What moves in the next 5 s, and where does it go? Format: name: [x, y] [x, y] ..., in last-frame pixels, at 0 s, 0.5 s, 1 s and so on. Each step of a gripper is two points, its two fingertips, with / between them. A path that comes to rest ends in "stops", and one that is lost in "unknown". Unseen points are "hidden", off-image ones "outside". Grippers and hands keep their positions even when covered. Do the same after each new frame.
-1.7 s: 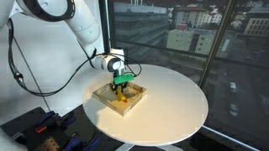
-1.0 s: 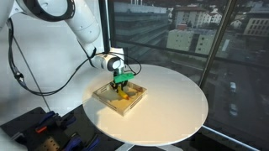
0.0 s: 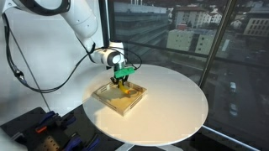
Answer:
yellow banana: [123, 89] [123, 86] [122, 83] [122, 80] [127, 78] [133, 78] [137, 79] [142, 80] [146, 80] [150, 84] [154, 88]
gripper: [123, 86]/[119, 88] [122, 85]/[118, 86] [122, 81]/[117, 82] [122, 78]/[117, 79] [128, 76]/[123, 76] [134, 76]/[129, 76] [138, 78]/[133, 78] [143, 78]/[138, 77] [148, 77]/[143, 77] [153, 81]/[148, 80] [157, 86]/[151, 85]

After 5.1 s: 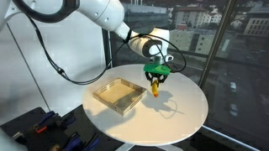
yellow banana: [155, 89] [154, 92] [153, 94] [153, 95] [153, 96] [153, 98] [152, 100] [152, 101] stops
gripper: [157, 87]/[152, 85] [157, 89]/[151, 88] [156, 92]/[150, 91] [156, 93]/[150, 92] [155, 94]/[150, 92] [155, 96]/[150, 94] [155, 96]/[150, 95] [159, 95]/[148, 92] [160, 94]/[148, 91] [159, 86]/[147, 84] [155, 79]/[143, 77]

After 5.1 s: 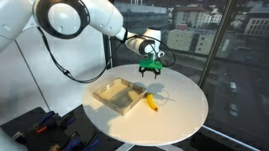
gripper: [155, 78]/[143, 77] [154, 73]/[143, 72] [151, 72]/[140, 69] [149, 69]/[139, 66] [149, 65]/[139, 62] [148, 64]/[138, 61] [148, 64]/[138, 61] [148, 64]/[138, 61] [149, 60]/[139, 57] [148, 55]/[138, 53] [143, 58]/[132, 55]

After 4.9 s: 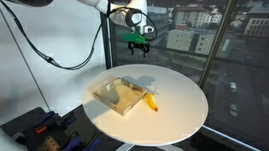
gripper: [144, 57]/[133, 55] [140, 58]/[129, 56] [136, 55]/[124, 53] [133, 53]/[122, 51] [132, 53]/[122, 50] [132, 53]/[122, 50] [132, 52]/[122, 49] [129, 53]/[118, 50] stops

